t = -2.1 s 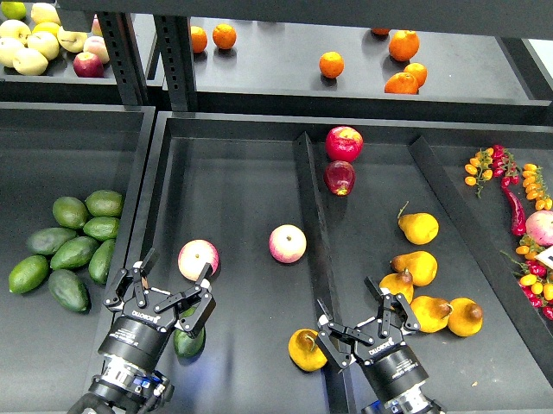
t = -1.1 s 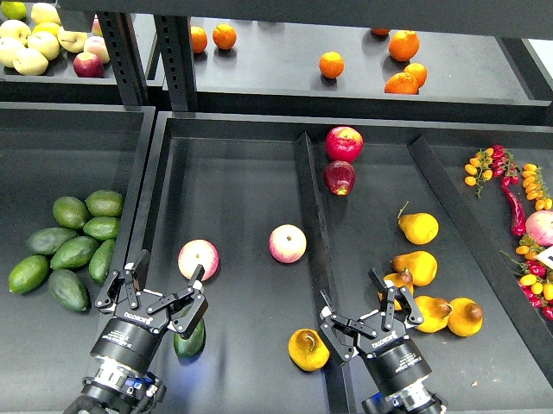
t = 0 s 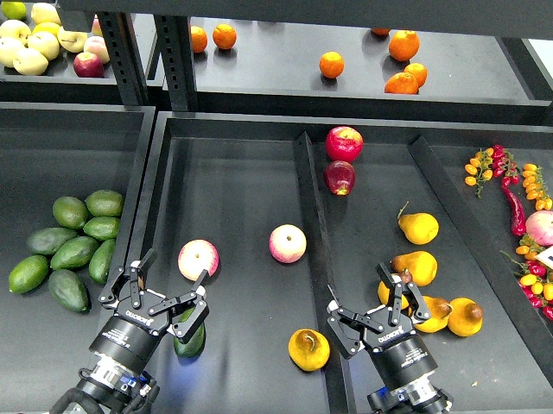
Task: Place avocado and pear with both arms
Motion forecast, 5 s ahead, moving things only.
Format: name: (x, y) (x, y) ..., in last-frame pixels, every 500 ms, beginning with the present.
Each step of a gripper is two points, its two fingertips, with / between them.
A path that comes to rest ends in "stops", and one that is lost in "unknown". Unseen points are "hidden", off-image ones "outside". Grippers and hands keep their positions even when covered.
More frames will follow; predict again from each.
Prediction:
robot's left gripper: (165, 254)/(213, 275) (200, 263)/(241, 300) (251, 285)/(259, 342) (259, 272)/(224, 308) (227, 303)/(180, 312) (230, 318)/(183, 316) (220, 322)/(175, 316) (216, 328)/(171, 321) (208, 335)/(163, 328) (204, 342)/(163, 336) (202, 337)/(188, 336)
robot's right gripper: (377, 274)/(331, 290) (379, 271)/(333, 287) (380, 267)/(335, 283) (389, 264)/(343, 280) (380, 253)/(334, 272) (376, 217)/(331, 236) (378, 216)/(333, 235) (378, 219)/(333, 238) (376, 225)/(331, 244) stops

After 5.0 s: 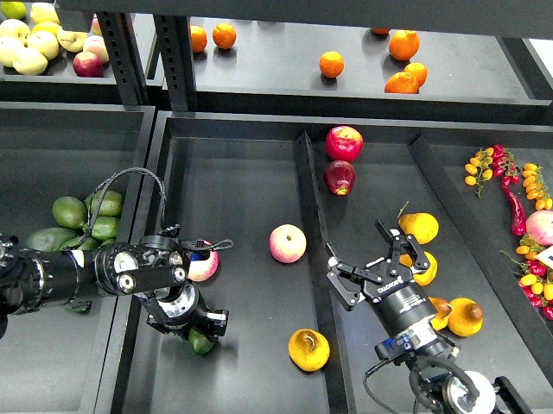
green avocado: (199, 333) (212, 322) (175, 267) (142, 254) (115, 261) (80, 275) (62, 287) (60, 293) (67, 310) (76, 328) (76, 328)
robot's left gripper: (202, 337)/(188, 335) (215, 321)/(205, 321) (206, 275)/(195, 277) (145, 253)/(132, 259) (98, 263)/(84, 270) (73, 282)/(58, 290) (70, 286)/(46, 299) (70, 289)/(38, 305) (79, 283)/(33, 306) (86, 204)/(54, 240) (129, 188)/(131, 237)
robot's right gripper: (377, 229)/(332, 247) (377, 230)/(332, 249) (382, 220)/(336, 238) (380, 209)/(335, 223) (370, 186)/(325, 201) (371, 187)/(326, 202) (371, 189)/(326, 204) (371, 195)/(327, 210) (371, 197)/(327, 212) (360, 210)/(317, 226) (374, 231)/(339, 273)

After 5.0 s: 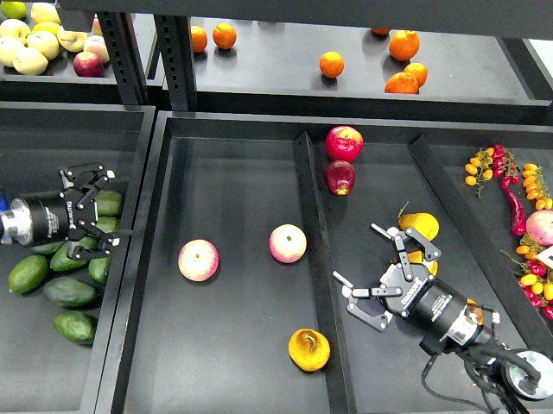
yellow pear: (308, 349) (308, 349) (308, 349) (308, 349) (308, 349) (308, 349) (307, 348) (304, 345) (322, 287) (361, 303) (392, 330)
robot's left gripper: (123, 188)/(121, 237) (153, 216)/(177, 259) (125, 212)/(166, 240) (100, 201)/(146, 226) (94, 207)/(141, 232) (93, 214)/(140, 239) (92, 219)/(139, 244) (91, 223)/(138, 247) (93, 229)/(140, 254) (90, 239)/(137, 263) (90, 240)/(137, 265)
robot's right gripper: (375, 227)/(338, 264) (407, 221)/(381, 270) (394, 253)/(394, 304) (338, 292)/(347, 340) (322, 311)/(332, 355) (306, 321)/(313, 356) (304, 330)/(308, 352) (289, 329)/(290, 340) (299, 265)/(298, 277) (385, 305)/(384, 317) (389, 318)/(388, 331)

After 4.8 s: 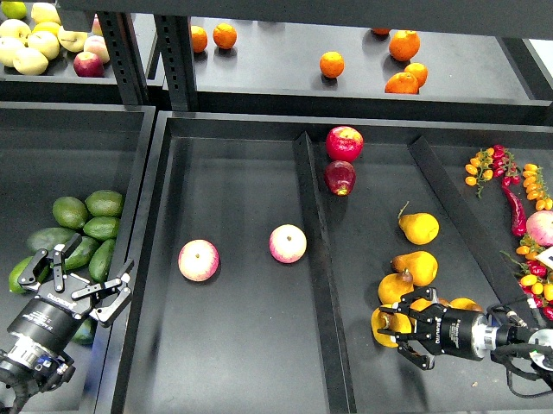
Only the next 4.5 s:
yellow pear: (391, 326) (393, 337) (395, 344) stops
robot's left gripper: (90, 239)/(137, 264) (89, 242)/(136, 267) (93, 244)/(139, 269) (97, 245)/(143, 270) (104, 245)/(150, 271) (119, 250)/(163, 277) (120, 252)/(164, 274) (110, 172)/(161, 198) (122, 191)/(171, 214) (132, 206)/(179, 229)
robot's right gripper: (390, 310)/(388, 323) (388, 324)/(386, 345) (407, 310)/(403, 355) (427, 256)/(418, 303) (368, 185)/(335, 221) (362, 213)/(323, 240) (350, 226)/(310, 256) (345, 197)/(302, 231) (367, 207)/(323, 233) (370, 215)/(326, 240)

